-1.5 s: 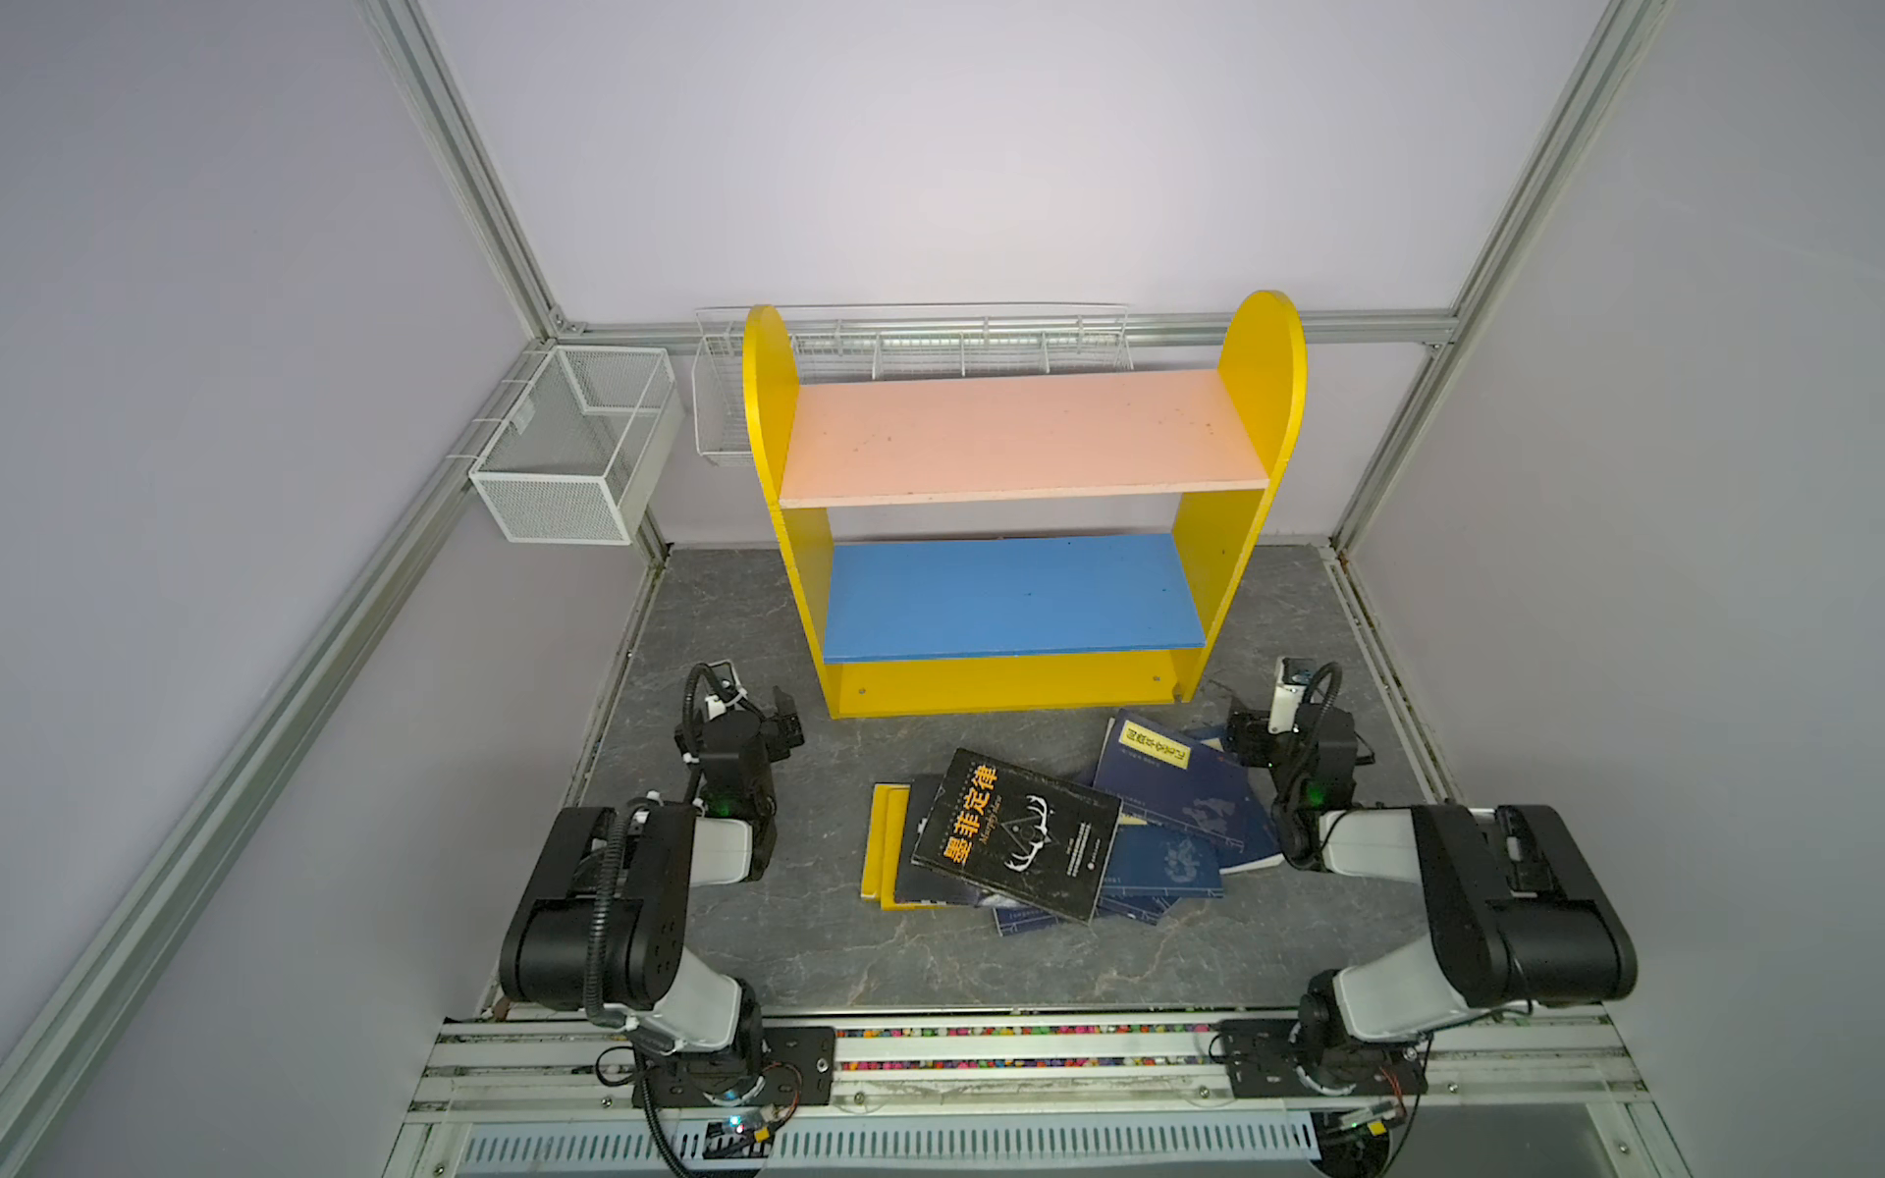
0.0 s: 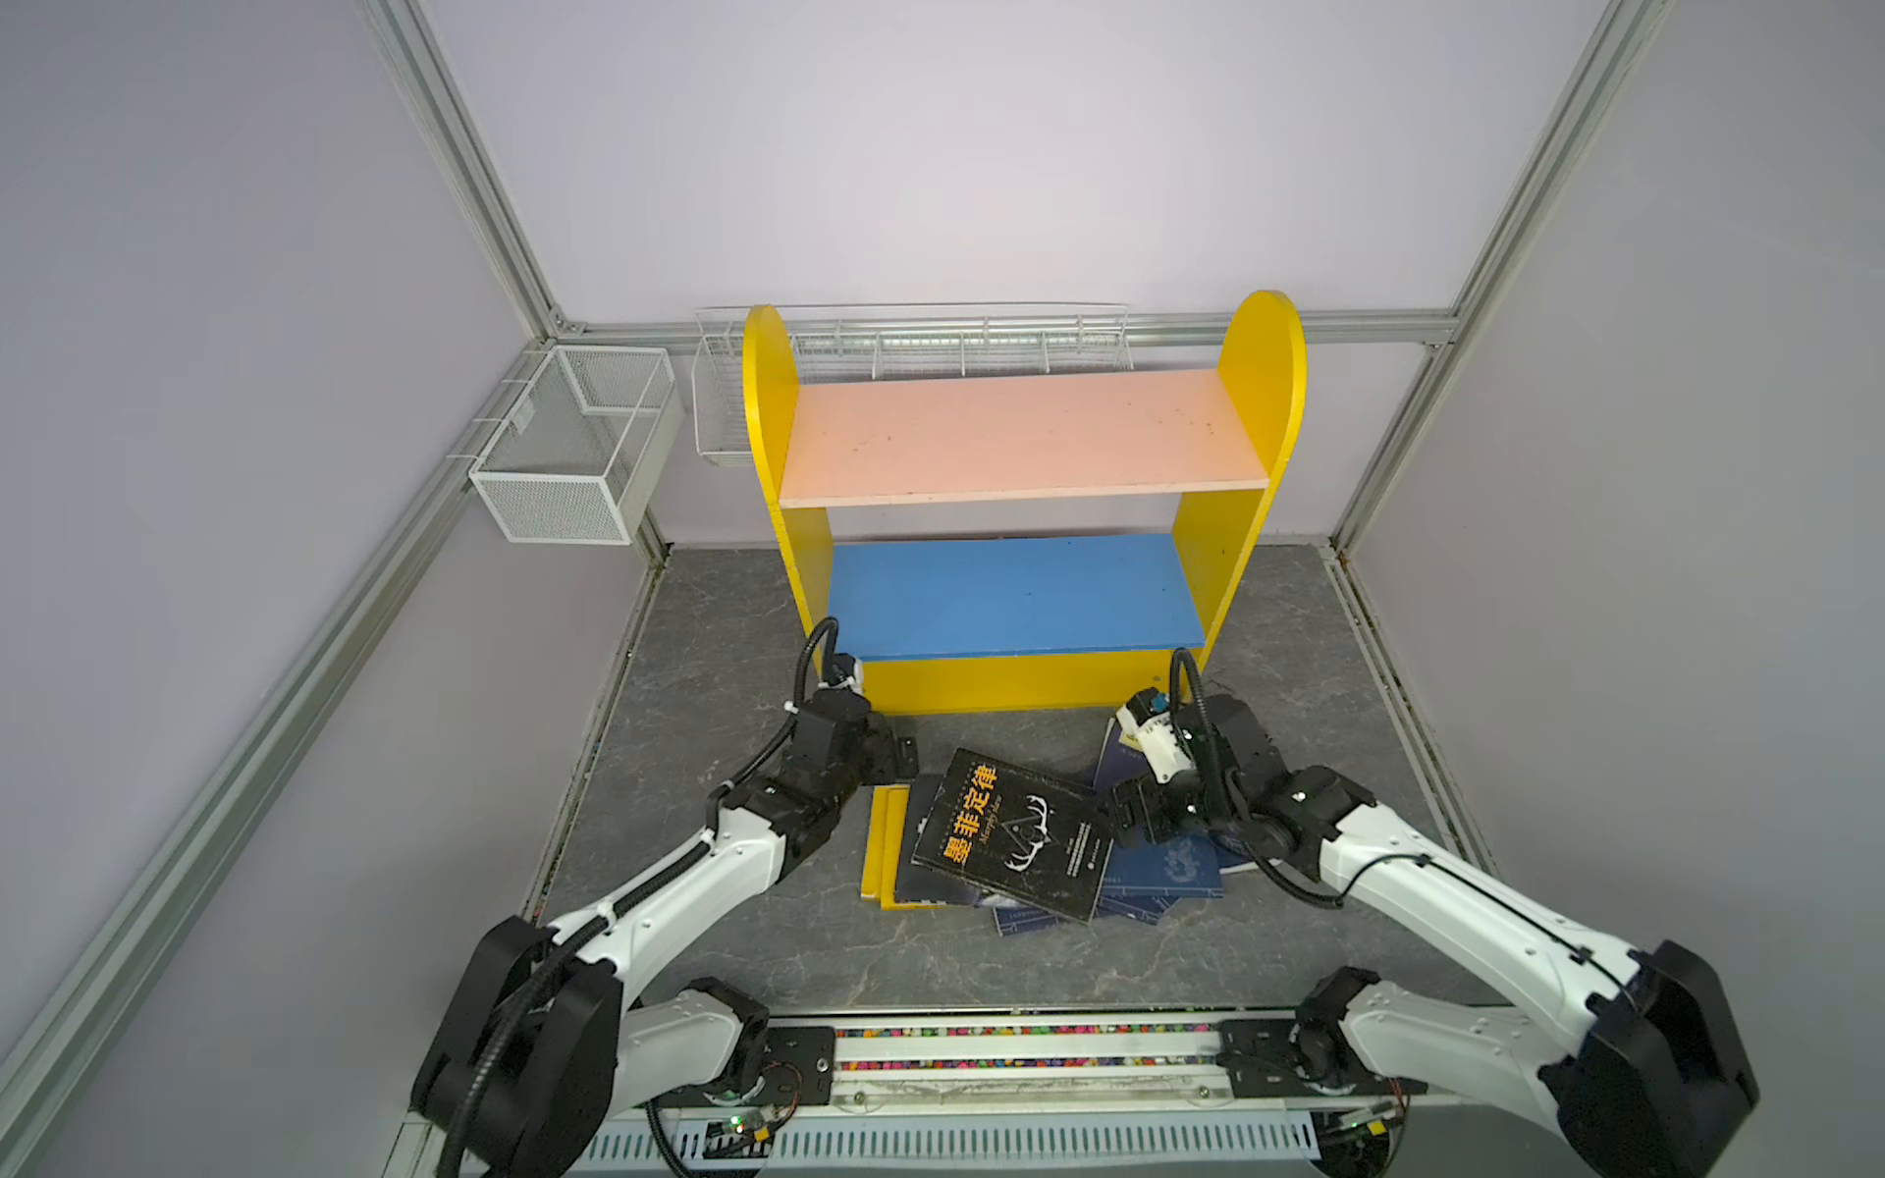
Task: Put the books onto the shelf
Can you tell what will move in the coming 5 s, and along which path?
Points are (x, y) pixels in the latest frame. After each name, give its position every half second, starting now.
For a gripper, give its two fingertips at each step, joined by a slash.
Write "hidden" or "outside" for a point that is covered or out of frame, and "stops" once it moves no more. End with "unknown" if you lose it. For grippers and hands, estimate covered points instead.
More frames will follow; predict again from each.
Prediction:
black book with orange title: (1019, 830) (1012, 825) (1004, 820) (1001, 802) (1015, 740) (1021, 704) (1013, 680) (989, 621) (980, 601) (976, 591) (954, 588)
left gripper: (910, 739)/(913, 772) (926, 749)/(925, 780) (942, 758)/(936, 788) (948, 752)/(941, 781) (929, 700)/(927, 727) (951, 717)/(949, 735) (957, 699)/(958, 708) (935, 659)/(938, 668) (926, 646)/(930, 656) (920, 640)/(926, 652) (868, 659)/(882, 677)
right gripper: (1116, 789)/(1122, 828) (1102, 773)/(1110, 812) (1087, 758)/(1097, 796) (1080, 737)/(1090, 770) (1097, 699)/(1100, 713) (1091, 675)/(1092, 687) (1087, 662)/(1096, 681) (1087, 648)/(1118, 683) (1068, 634)/(1093, 663) (1044, 621)/(1056, 638) (1016, 614)/(1023, 627)

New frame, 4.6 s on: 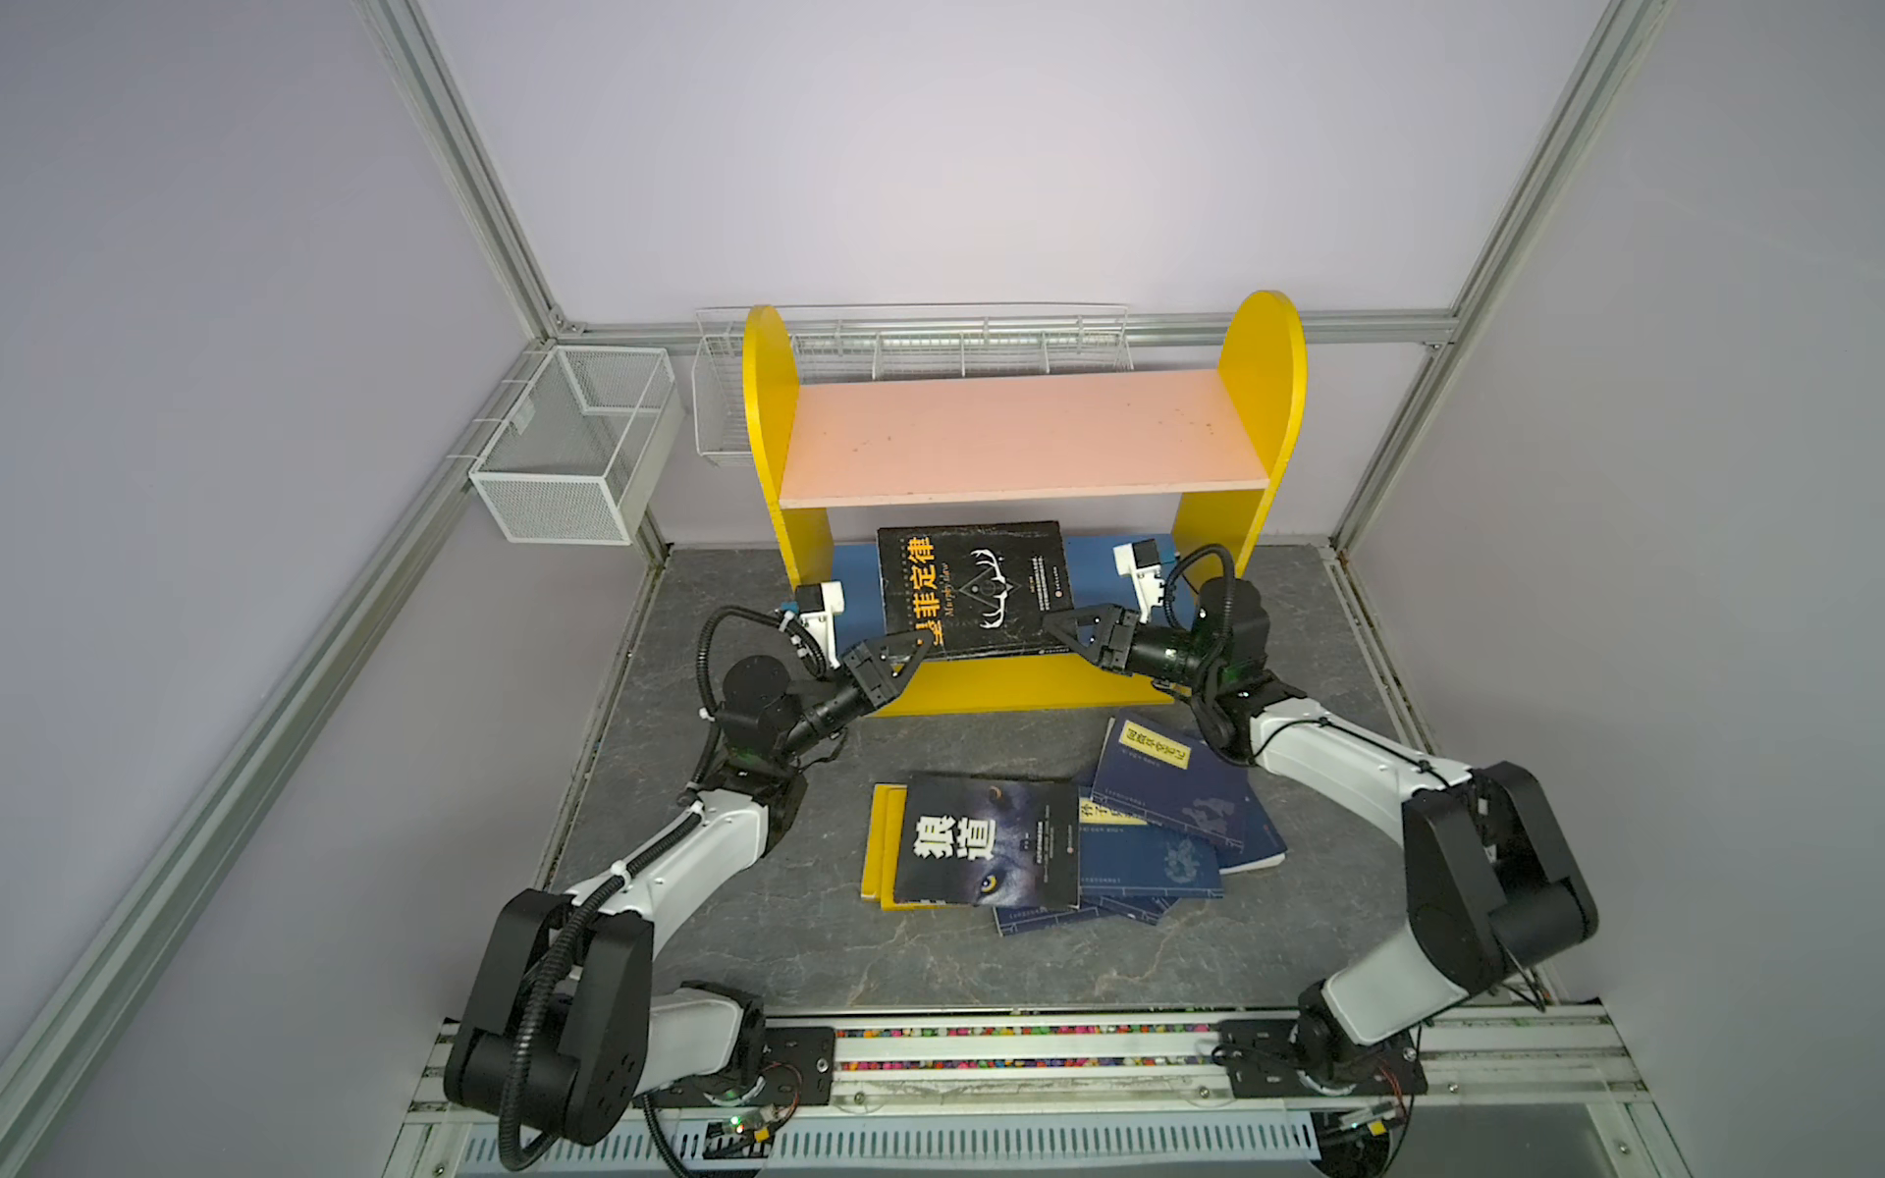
black book with orange title: (975, 589) (949, 588) (923, 587) (912, 590) stops
dark book with wolf cover: (987, 839) (987, 839) (987, 839) (987, 839) (987, 839) (987, 839) (987, 839) (987, 839) (987, 839) (989, 820) (994, 787)
left gripper: (919, 639)/(925, 651) (855, 664)/(871, 684) (791, 688)/(817, 717) (769, 701)/(798, 733) (774, 707)/(804, 737) (791, 715)/(817, 746) (824, 728)/(843, 762) (874, 760)/(879, 795) (924, 783)/(917, 819) (929, 759)/(924, 794) (911, 728)/(912, 757)
right gripper: (1040, 618)/(1049, 633) (1010, 612)/(1017, 626) (981, 606)/(985, 618) (974, 605)/(976, 622) (982, 608)/(983, 633) (979, 606)/(979, 640) (958, 597)/(961, 642) (1011, 698)/(1017, 742) (1054, 805)/(1060, 838) (1042, 795)/(1045, 814) (1044, 744)/(1050, 763)

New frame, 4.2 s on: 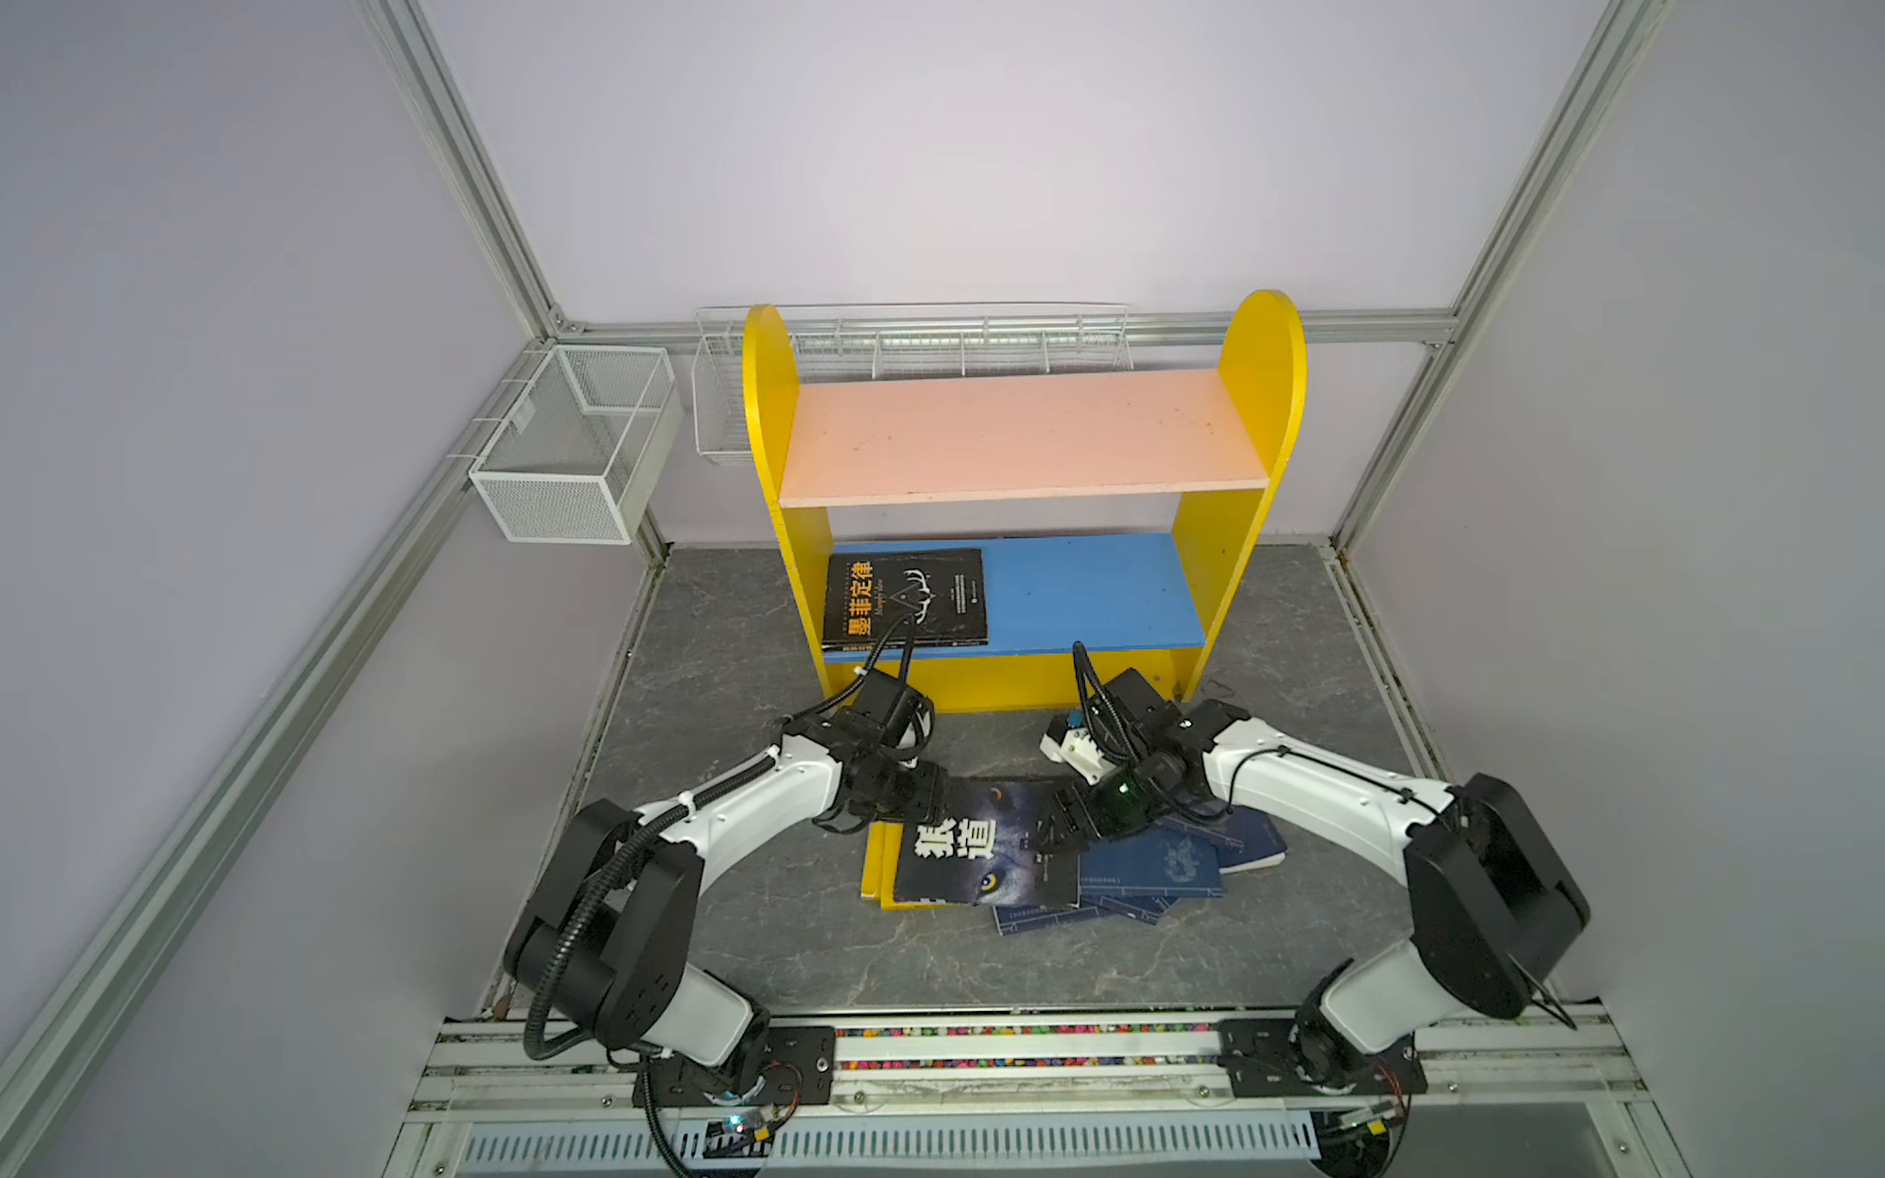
dark book with wolf cover: (987, 839) (991, 807) (995, 775) (986, 729) (976, 684) (966, 639) (951, 616) (942, 608) (936, 604) (930, 594) (924, 584)
left gripper: (939, 777)/(931, 816) (922, 747)/(919, 779) (904, 716)/(907, 742) (901, 702)/(904, 723) (898, 688)/(901, 703) (895, 674)/(898, 683) (885, 658)/(890, 666) (875, 651)/(883, 663) (851, 662)/(863, 681) (815, 681)/(834, 706) (780, 699)/(804, 732)
right gripper: (1040, 825)/(1043, 845) (1043, 775)/(1047, 794) (1046, 724)/(1051, 742) (1051, 700)/(1057, 716) (1055, 675)/(1063, 689) (1060, 651)/(1069, 663) (1041, 636)/(1048, 646) (1027, 632)/(1033, 641) (1014, 627)/(1020, 636) (1002, 616)/(1006, 626) (989, 605)/(992, 616)

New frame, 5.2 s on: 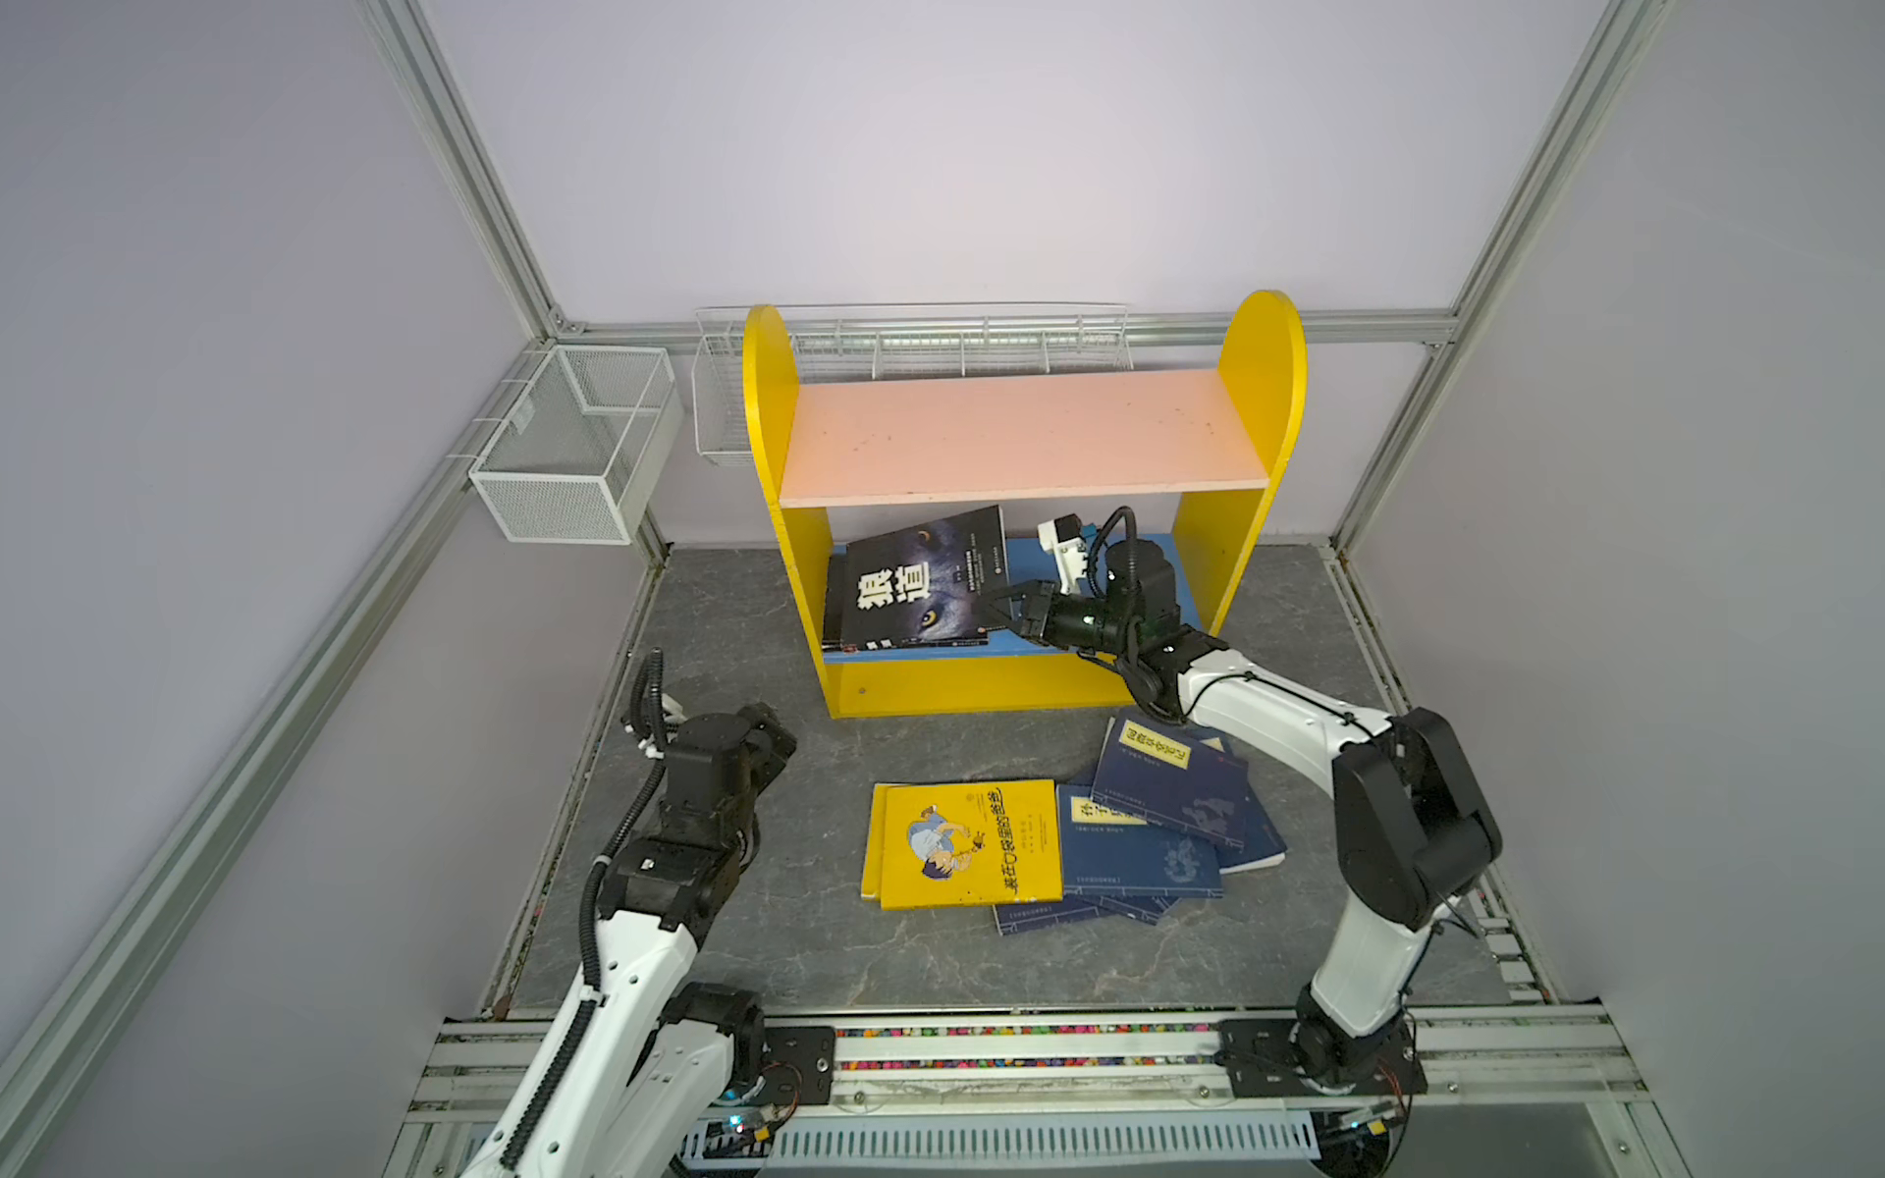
left gripper: (766, 707)/(792, 742) (768, 712)/(795, 746) (770, 718)/(797, 749) (775, 722)/(801, 752) (782, 724)/(808, 754) (800, 729)/(822, 763) stops
right gripper: (984, 601)/(987, 613) (978, 597)/(981, 613) (972, 594)/(975, 613) (968, 592)/(971, 620) (966, 592)/(969, 638) (985, 604)/(993, 649) (976, 610)/(990, 652) (962, 614)/(981, 656) (960, 618)/(980, 662) stops

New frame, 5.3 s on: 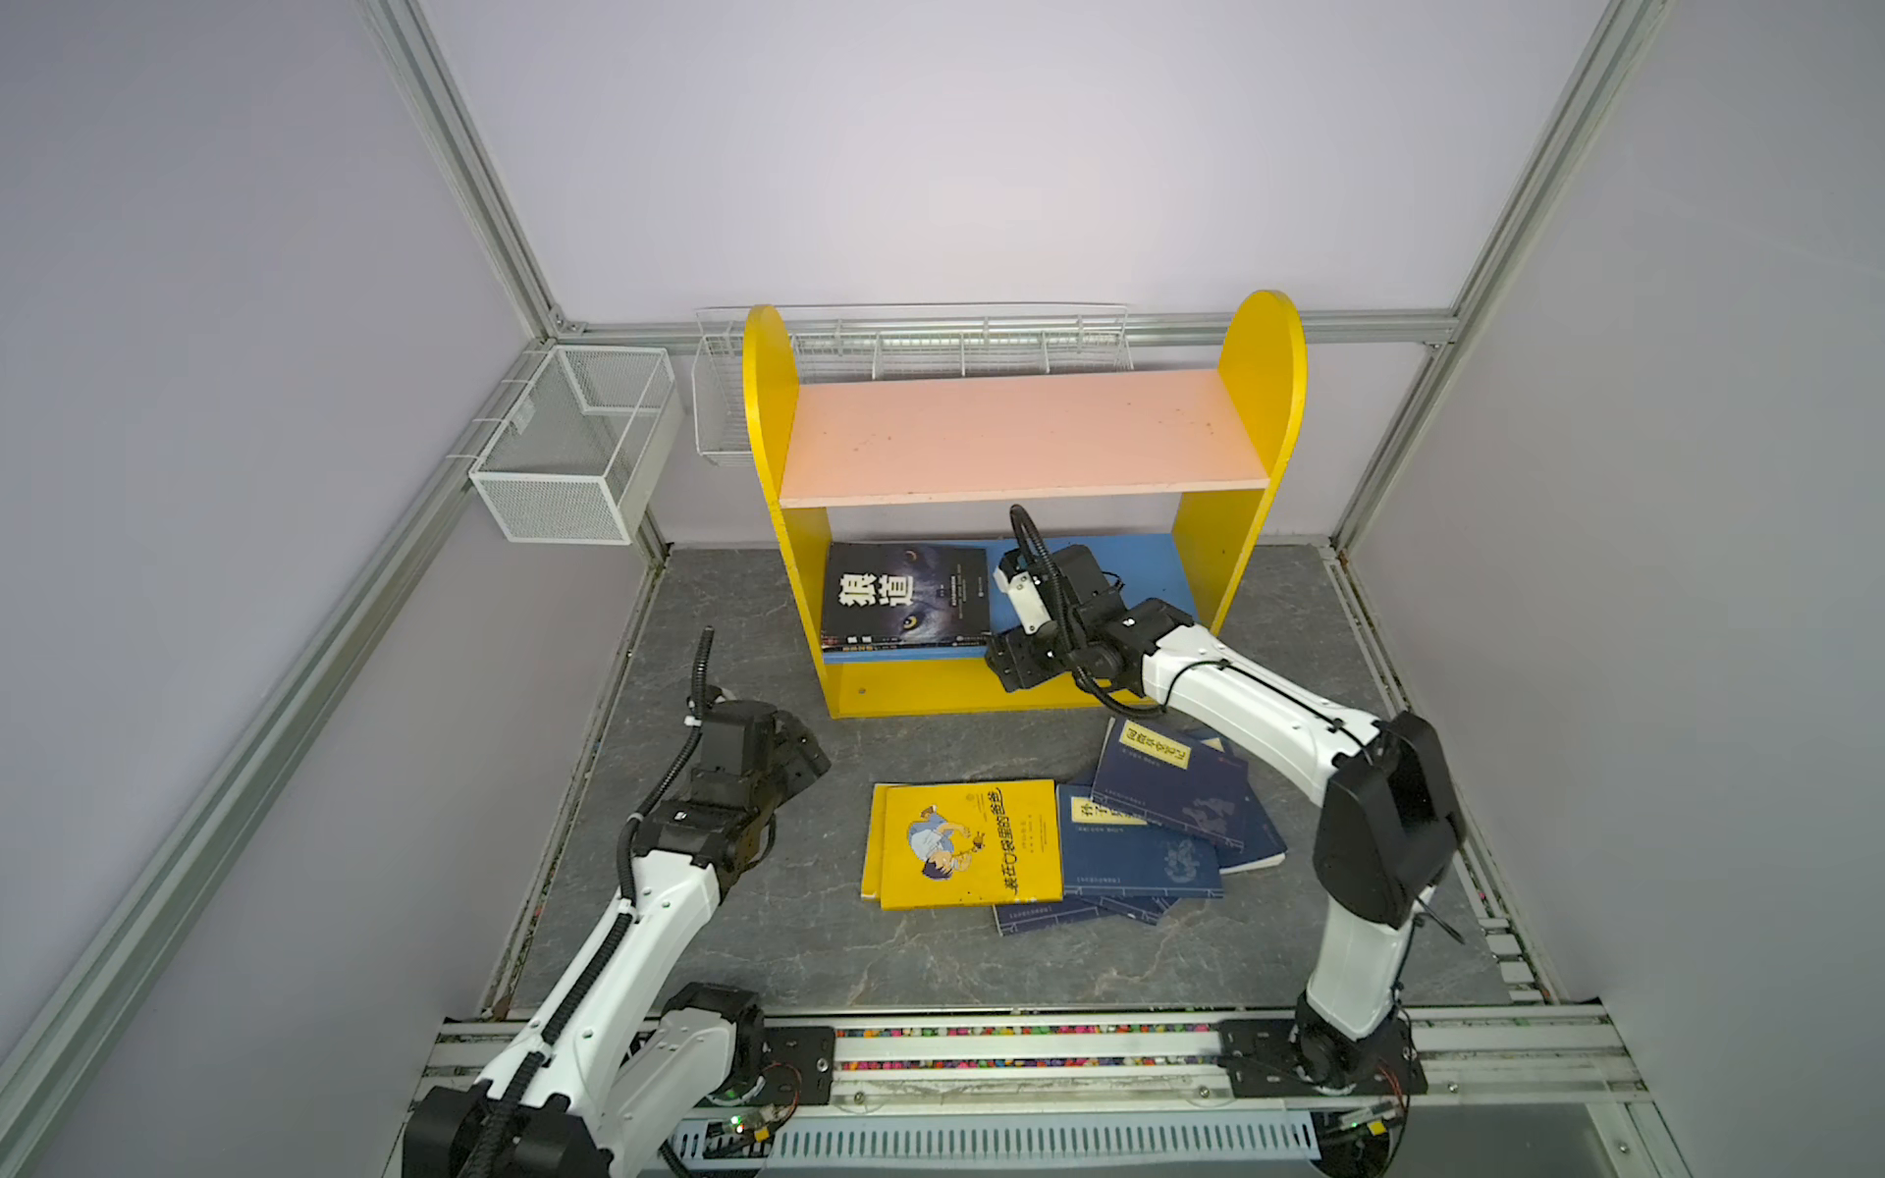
yellow cartoon book: (972, 842) (972, 842) (963, 840) (949, 827) (939, 807) (934, 786) stops
left gripper: (807, 730)/(828, 766) (892, 748)/(895, 783) (908, 789)/(905, 821) (906, 784)/(905, 816) (887, 772)/(895, 801) (892, 751)/(898, 769) (881, 763)/(887, 783) (884, 768)/(890, 790) (887, 773)/(893, 796) (886, 771)/(891, 794) (867, 737)/(870, 758)
right gripper: (987, 648)/(1004, 686) (1025, 816)/(1049, 836) (1023, 818)/(1022, 847) (1001, 777)/(998, 802) (998, 757)/(995, 775) (987, 745)/(990, 757) (1007, 754)/(1010, 766) (998, 748)/(1001, 761) (988, 741)/(991, 757) stops

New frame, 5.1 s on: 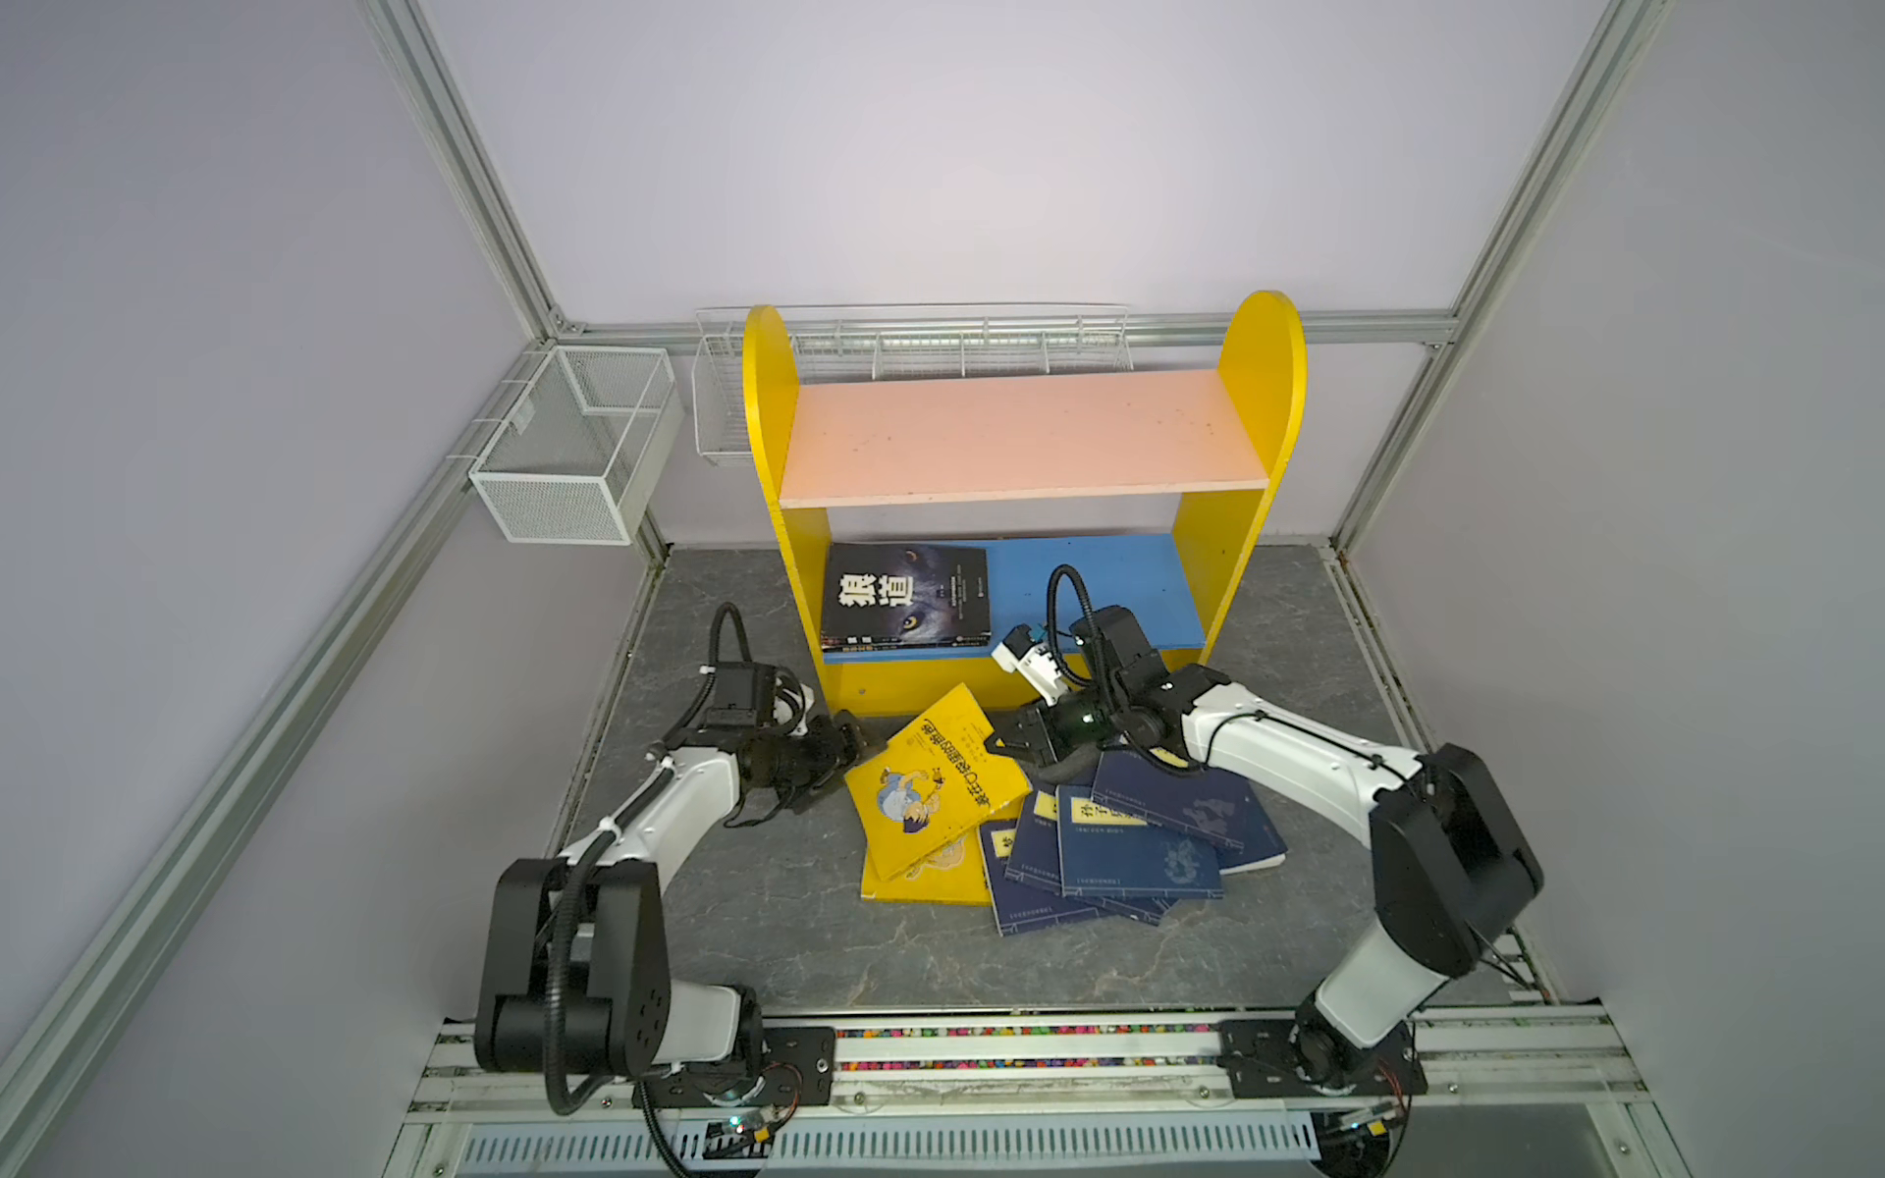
yellow cartoon book: (937, 780) (937, 671) (918, 577) (905, 559) (904, 566) (904, 574) (904, 582) stops
left gripper: (863, 730)/(866, 751) (814, 726)/(824, 748) stops
right gripper: (987, 739)/(990, 751) (999, 649)/(1003, 658) (984, 571)/(987, 580) (970, 554)/(973, 563) (969, 560)/(972, 569) (969, 567)/(972, 576) (968, 577)/(974, 590) (964, 594)/(979, 619) (970, 626)/(991, 656) (958, 641)/(985, 677) (951, 639)/(981, 674)

